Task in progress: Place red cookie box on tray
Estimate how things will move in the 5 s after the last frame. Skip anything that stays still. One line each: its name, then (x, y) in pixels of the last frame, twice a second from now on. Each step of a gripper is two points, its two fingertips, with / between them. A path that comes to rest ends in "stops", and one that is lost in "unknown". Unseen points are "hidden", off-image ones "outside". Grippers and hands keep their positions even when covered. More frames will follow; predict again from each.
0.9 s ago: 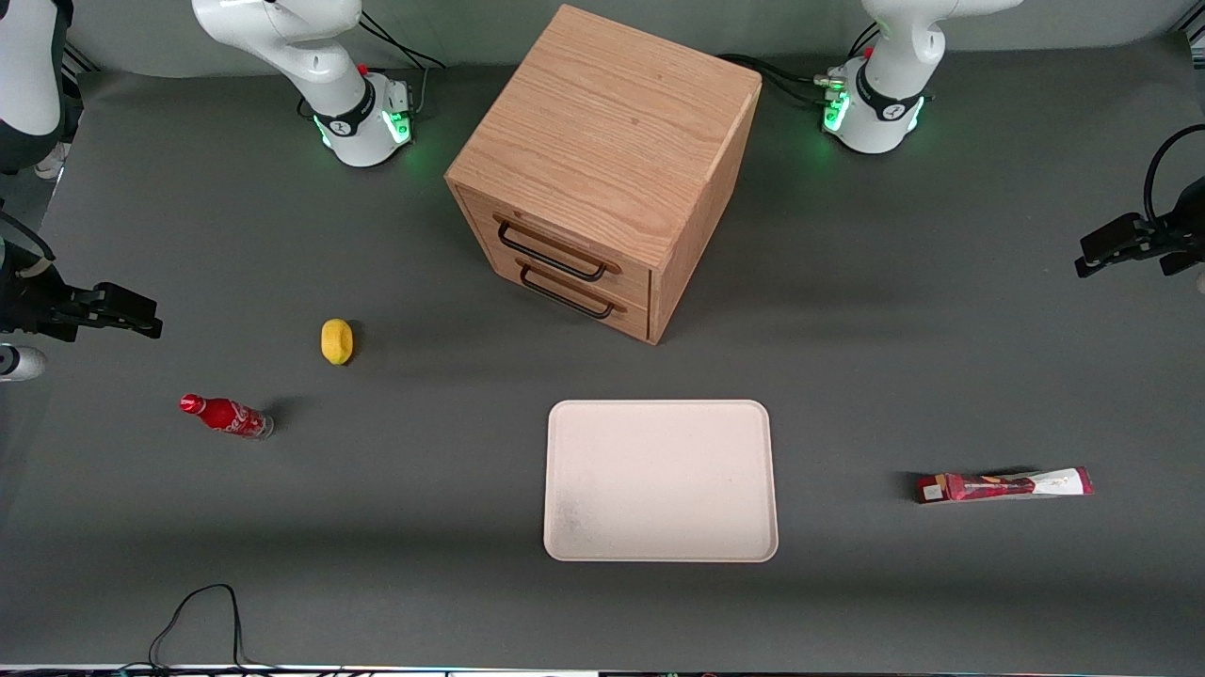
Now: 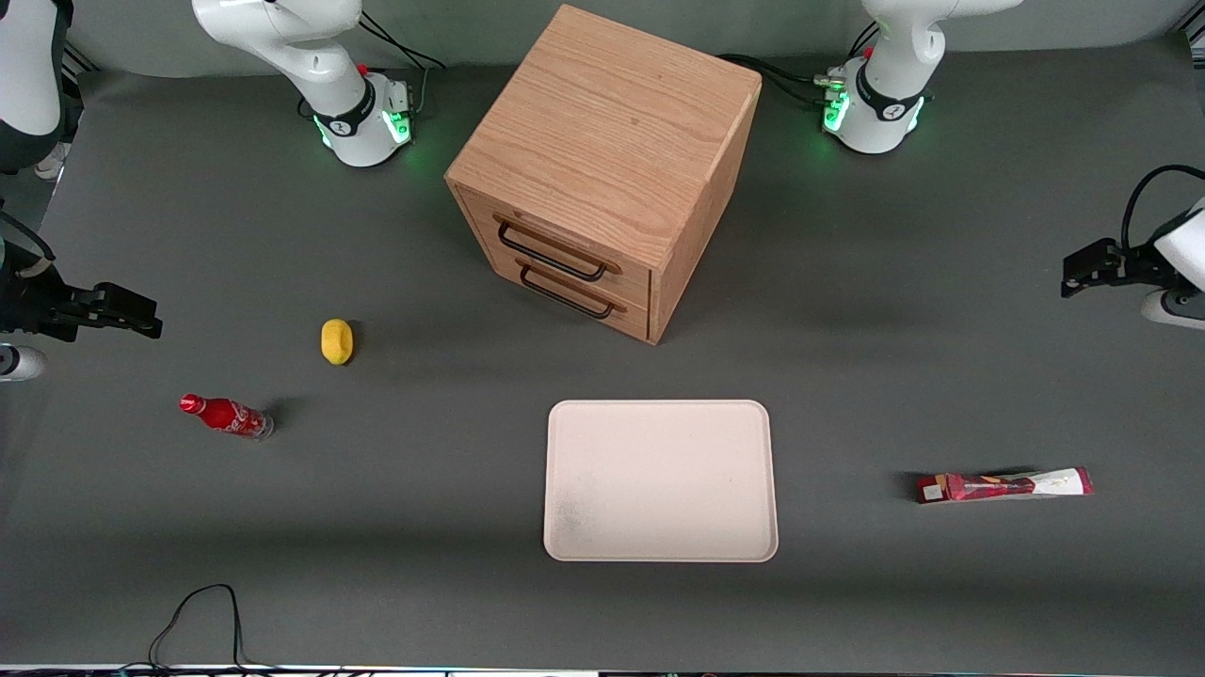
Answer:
red cookie box: (1005, 485) (1005, 485) (1005, 485) (1005, 485) (1005, 485) (1005, 485) (1006, 485) (1010, 485) (1005, 456) (933, 446) (871, 454)
gripper: (1066, 293)/(1145, 306) (1089, 343)/(1154, 393) (1088, 408)/(1128, 469) (1048, 443)/(1079, 501) (1018, 456)/(1046, 512) (1001, 462)/(1028, 513) (1004, 484)/(1009, 496) (1010, 488)/(1011, 490) (1018, 452)/(1020, 454) (937, 444)/(939, 444) (814, 463)/(816, 463)

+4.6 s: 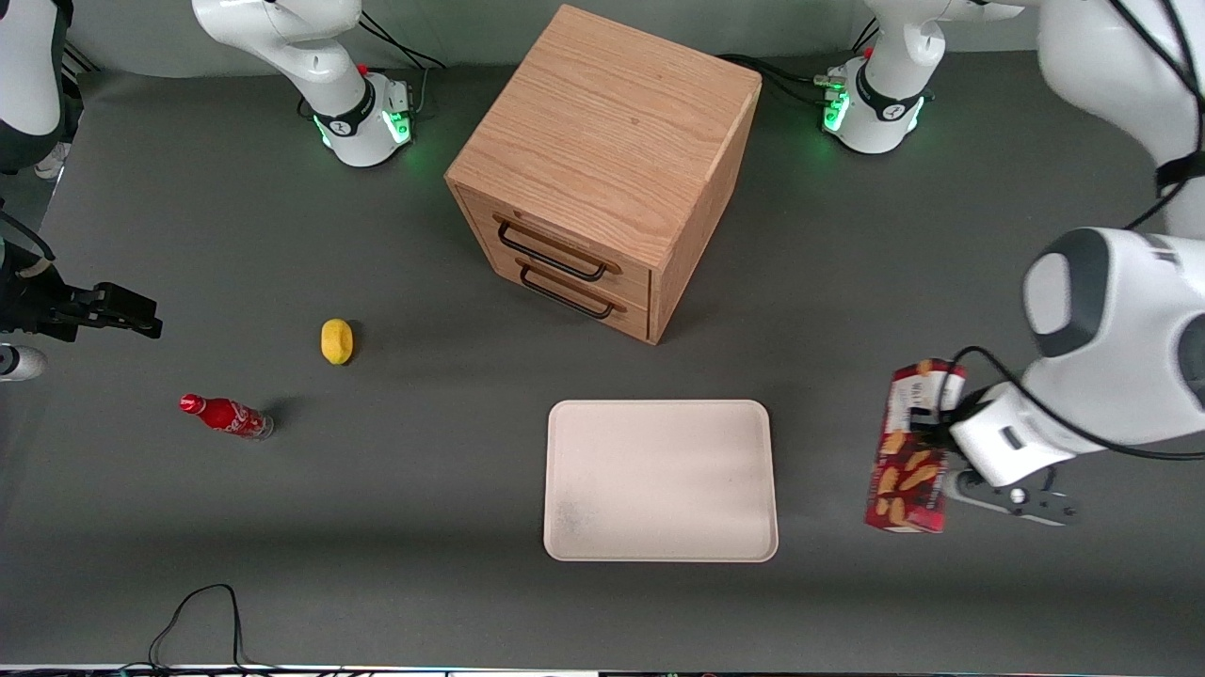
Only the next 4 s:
red cookie box: (915, 446) (859, 456) (803, 467) (757, 475) stops
gripper: (911, 445)/(914, 445) (794, 468)/(796, 468) (773, 484)/(774, 484) (756, 474)/(757, 474) (755, 471)/(757, 471) (738, 476)/(779, 474) (853, 469)/(918, 463) (999, 392)/(1067, 381) (1050, 302)/(1124, 294)

